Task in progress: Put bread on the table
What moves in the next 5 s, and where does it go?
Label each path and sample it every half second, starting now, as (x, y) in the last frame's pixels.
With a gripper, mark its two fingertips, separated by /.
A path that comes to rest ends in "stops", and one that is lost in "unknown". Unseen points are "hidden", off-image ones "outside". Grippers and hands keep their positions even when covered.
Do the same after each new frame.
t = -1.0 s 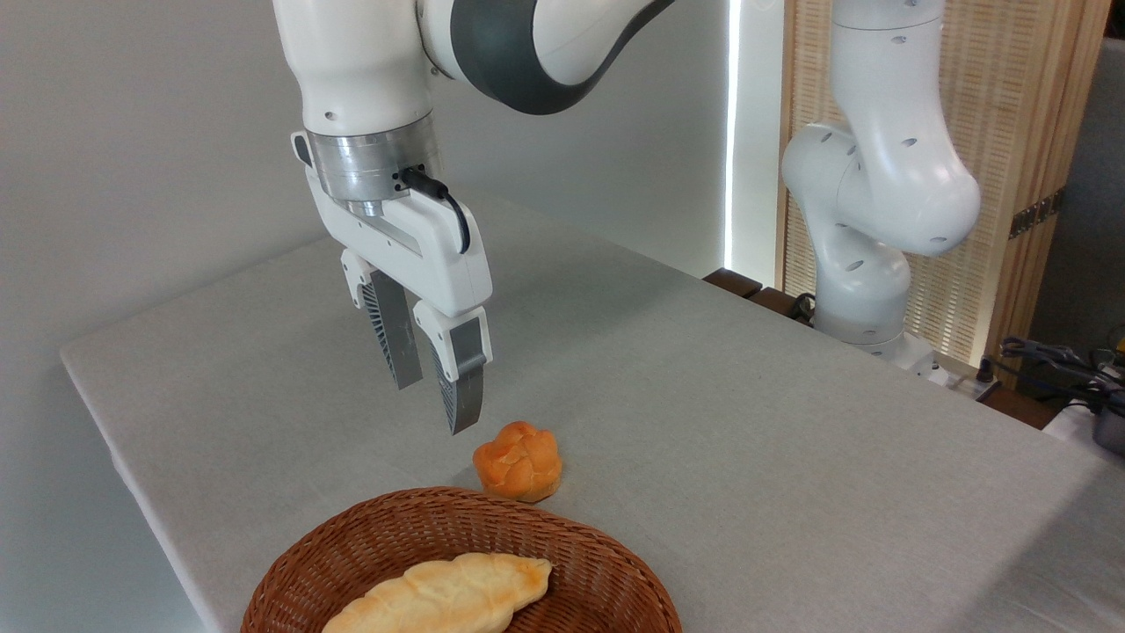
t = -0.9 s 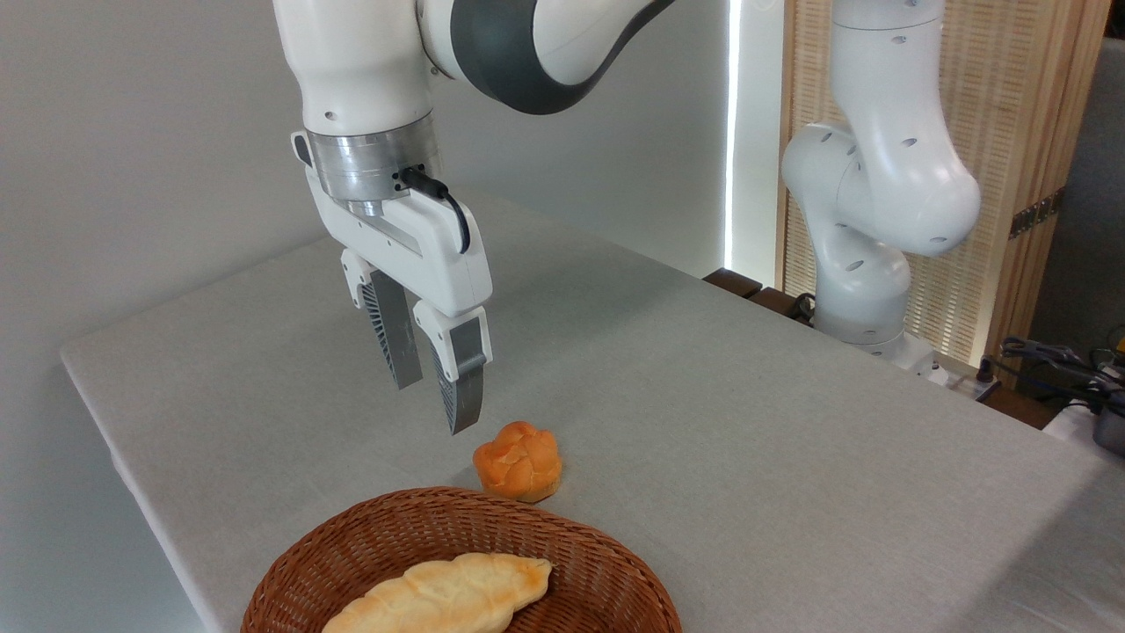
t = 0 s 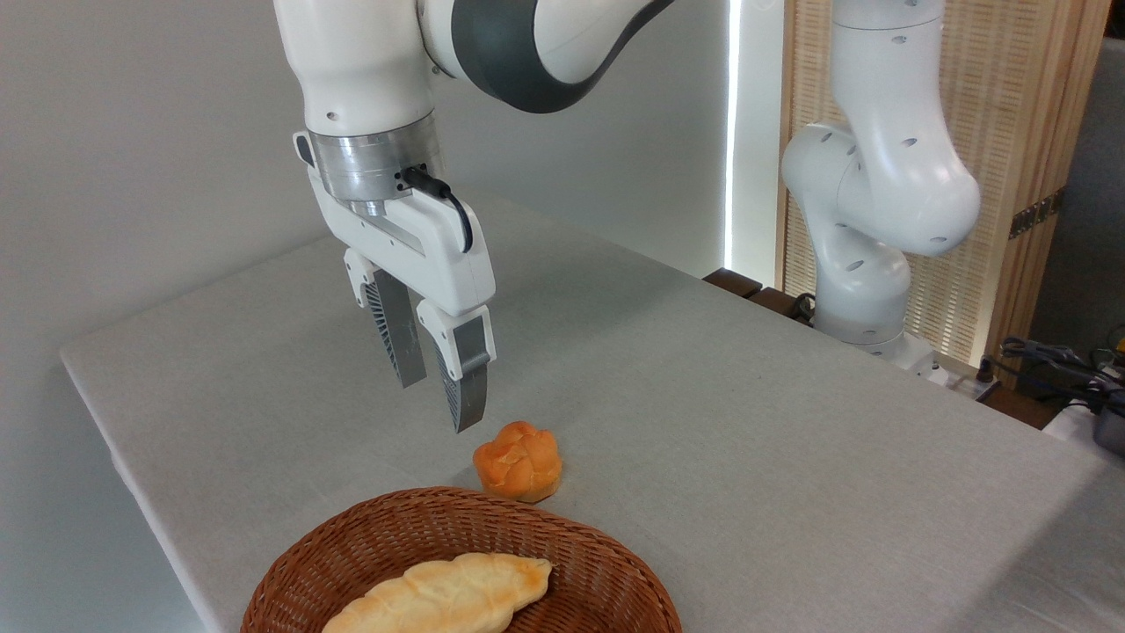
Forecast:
long braided bread: (436, 600) (436, 600) (436, 600) (436, 600) (438, 603) (435, 595) (411, 555) (448, 489) (532, 428) (554, 433) (575, 438)
robot gripper: (415, 382)/(468, 427) (424, 401)/(478, 449) (431, 485)/(481, 547) (426, 563)/(475, 626) (434, 577)/(485, 631) (432, 570)/(480, 622) (414, 525)/(451, 569) (450, 457)/(483, 494) (512, 390)/(549, 428) (491, 377)/(532, 423) (469, 364)/(515, 417)

